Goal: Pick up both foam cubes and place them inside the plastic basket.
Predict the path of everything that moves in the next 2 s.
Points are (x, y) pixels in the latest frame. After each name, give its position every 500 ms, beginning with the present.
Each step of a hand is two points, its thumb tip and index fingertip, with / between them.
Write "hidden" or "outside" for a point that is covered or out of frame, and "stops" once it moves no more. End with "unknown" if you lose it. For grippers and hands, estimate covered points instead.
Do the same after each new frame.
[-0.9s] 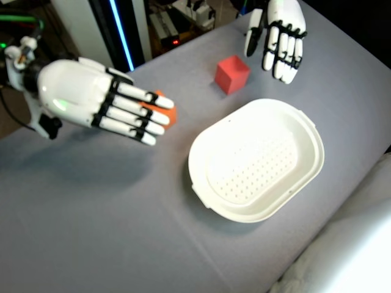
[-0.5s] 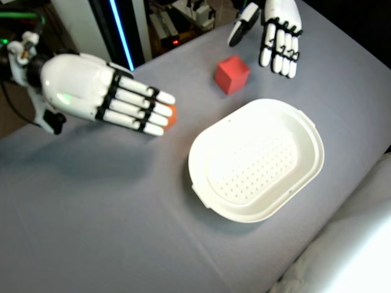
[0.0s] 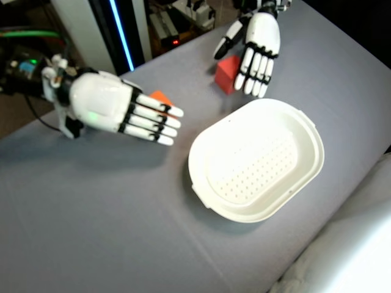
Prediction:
orange foam cube: (158, 111) (157, 106) (199, 121) (225, 143) (227, 162)
red foam cube: (232, 74) (235, 67) (260, 93) (271, 115) (264, 126)
left robot hand: (142, 92)/(183, 114) (143, 99)/(178, 114) (188, 110)/(226, 136) (213, 102)/(258, 133) (211, 80)/(263, 109)
right robot hand: (216, 58)/(237, 89) (225, 54)/(232, 82) (246, 83)/(271, 111) (257, 91)/(302, 118) (255, 76)/(312, 101)

